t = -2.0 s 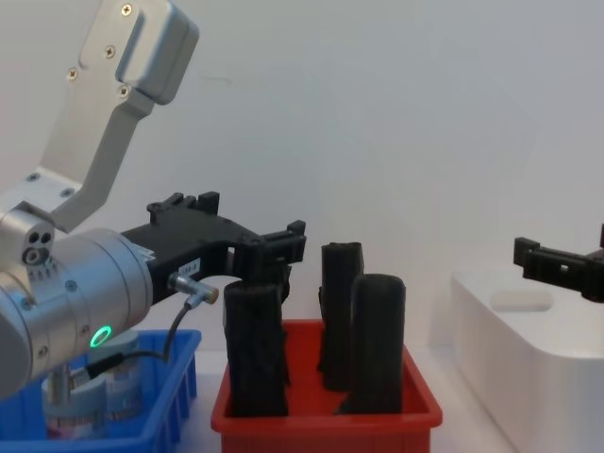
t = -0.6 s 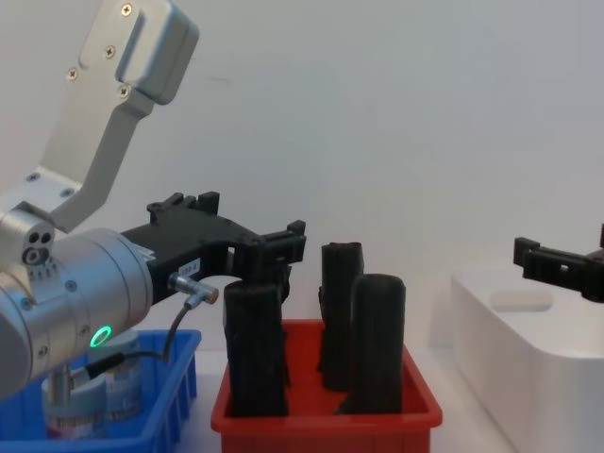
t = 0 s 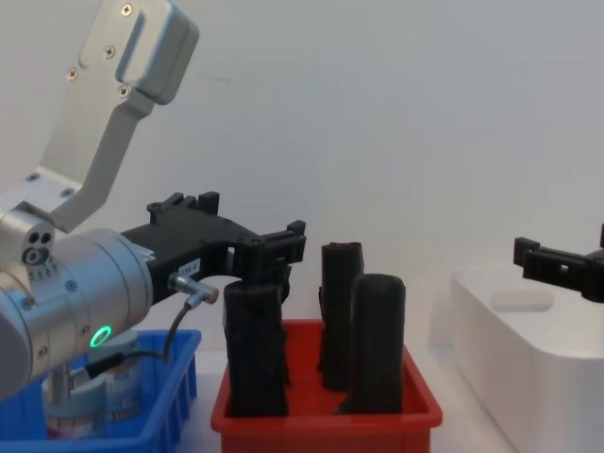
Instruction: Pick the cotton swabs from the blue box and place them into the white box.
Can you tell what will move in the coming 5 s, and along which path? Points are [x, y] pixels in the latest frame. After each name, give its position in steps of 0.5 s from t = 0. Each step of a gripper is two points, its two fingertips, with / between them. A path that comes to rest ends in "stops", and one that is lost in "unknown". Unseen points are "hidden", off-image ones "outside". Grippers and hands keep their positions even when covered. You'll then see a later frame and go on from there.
right gripper: [520, 253]/[602, 237] [520, 253]/[602, 237] [520, 253]/[602, 237] [509, 259]/[590, 242] [486, 272]/[563, 253] [463, 285]/[536, 264] [436, 293]/[506, 271] [405, 298]/[475, 276] [378, 314]/[449, 291] [352, 329]/[422, 306] [333, 337]/[400, 313]

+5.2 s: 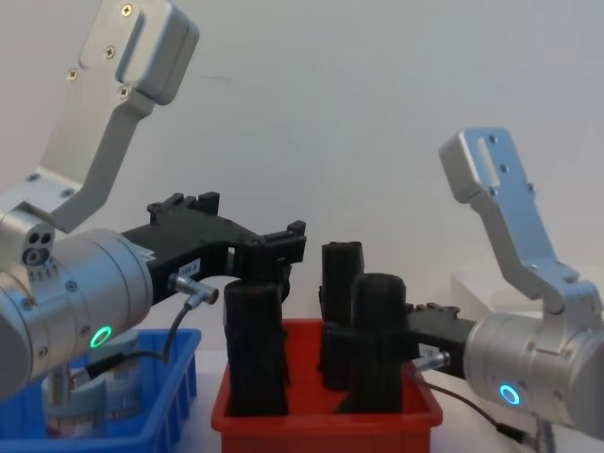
black garbage bag roll: [377, 358] [376, 358] [380, 294] [383, 229] [426, 152] [496, 137] [552, 195] [588, 278] [599, 392] hidden hidden
left gripper: [211, 205]/[299, 241] [211, 205]/[299, 241] [211, 205]/[299, 241] [211, 205]/[299, 241] [211, 205]/[299, 241] [211, 205]/[299, 241] [211, 205]/[299, 241] [211, 205]/[299, 241] [206, 204]/[294, 240] [177, 203]/[267, 238] [128, 233]/[219, 260]
right gripper: [327, 340]/[393, 315] [333, 335]/[382, 319] [345, 263]/[392, 251] [356, 191]/[402, 183] [403, 111]/[445, 106] [475, 98]/[516, 94] [525, 140]/[570, 133] [550, 156]/[602, 148] [547, 162]/[602, 151] stops

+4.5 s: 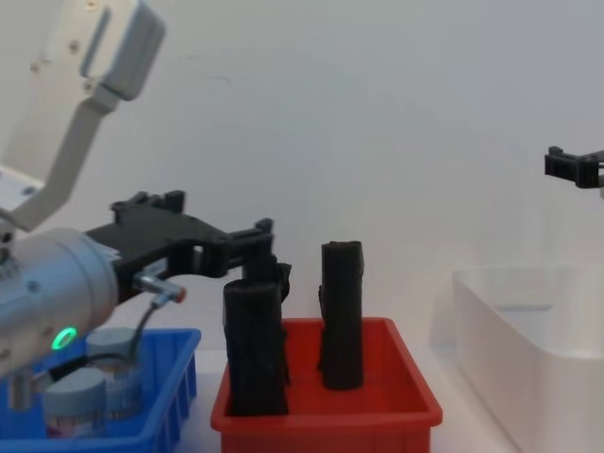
blue-lidded cotton swab jar: [75, 420] [75, 420] [75, 420] [75, 420] [75, 420] [75, 420] [75, 420] [77, 419] [82, 418] [84, 418] [81, 404]
left gripper: [177, 203]/[267, 238] [128, 233]/[219, 260] [79, 263]/[171, 282] [29, 293]/[123, 304] [35, 326]/[124, 337] [36, 349]/[123, 360] [38, 367]/[123, 379] [47, 375]/[125, 385] [59, 377]/[122, 385] [61, 377]/[122, 385] [58, 364]/[118, 372]

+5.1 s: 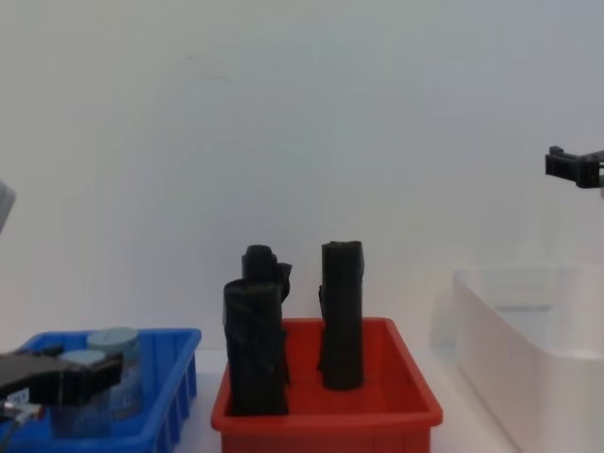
blue-lidded cotton swab jar: [80, 401] [94, 294] [131, 222] [202, 203] [274, 184] [305, 177] [309, 178] [313, 179] [315, 194] [324, 196] [335, 200]
left gripper: [57, 360]/[117, 369] [68, 248]/[133, 263] [106, 173]/[171, 193] [181, 155]/[242, 174] [256, 137]/[312, 155] [287, 130]/[342, 147] [289, 131]/[344, 148] [291, 133]/[347, 148] [293, 147]/[350, 163] [303, 149]/[359, 165] [315, 153]/[372, 167]
right gripper: [549, 163]/[602, 153] [548, 162]/[602, 152] [526, 164]/[584, 148] [474, 169]/[534, 140] [423, 174]/[484, 132] [391, 196]/[449, 145] [373, 229]/[422, 173] [355, 261]/[396, 200] [351, 257]/[398, 199] [347, 259]/[396, 202] [339, 252]/[389, 198]

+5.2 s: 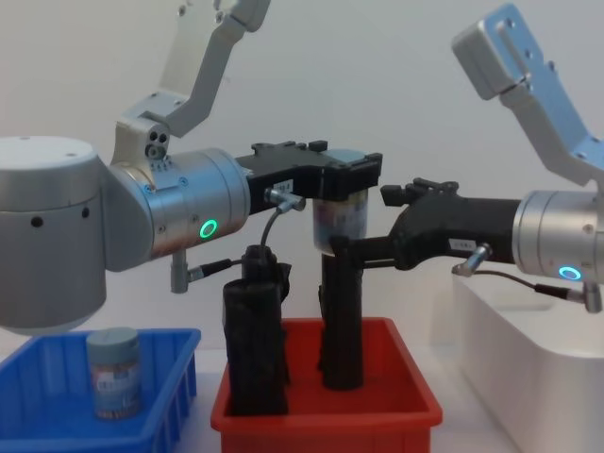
blue-lidded cotton swab jar: [340, 202] [343, 197] [344, 193] [342, 193] [341, 193] [347, 192] [405, 183] [505, 176] [574, 173] [564, 168] [570, 219]
left gripper: [320, 155]/[377, 169] [323, 149]/[380, 163] [322, 144]/[380, 158] [318, 142]/[383, 157] [314, 140]/[386, 157] [309, 139]/[389, 157] stops
right gripper: [335, 248]/[386, 195] [319, 258]/[372, 210] [311, 258]/[364, 212] [311, 255]/[360, 216] [312, 253]/[356, 219] [321, 250]/[363, 219] [378, 239]/[421, 210] [478, 229]/[522, 204] [547, 225]/[591, 200] [539, 221]/[582, 194] [527, 226]/[586, 188]

